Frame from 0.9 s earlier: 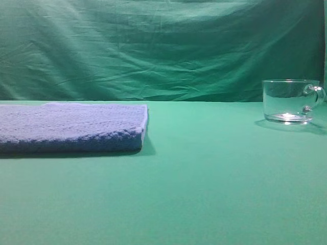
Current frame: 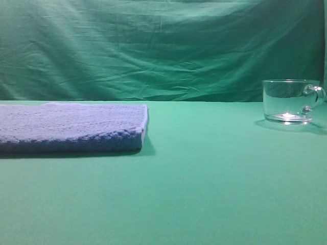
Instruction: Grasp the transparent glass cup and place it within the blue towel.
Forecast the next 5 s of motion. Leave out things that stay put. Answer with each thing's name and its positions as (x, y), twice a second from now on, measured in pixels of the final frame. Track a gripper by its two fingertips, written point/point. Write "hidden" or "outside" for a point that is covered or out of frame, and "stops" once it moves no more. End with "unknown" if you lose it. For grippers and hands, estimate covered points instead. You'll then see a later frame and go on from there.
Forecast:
transparent glass cup: (292, 101) (292, 101) (292, 101) (292, 101) (292, 101) (292, 101) (292, 101) (275, 93) (152, 50) (86, 75) (30, 96)
black robot gripper: outside outside outside outside outside outside (301, 103)/(325, 99) (294, 98)/(306, 98) (168, 49)/(179, 49) (95, 80)/(116, 77) (35, 100)/(69, 96)

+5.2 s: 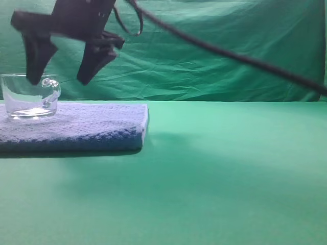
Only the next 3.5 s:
black robot gripper: (34, 84)/(83, 84) (113, 17)/(122, 19) outside outside outside outside outside outside

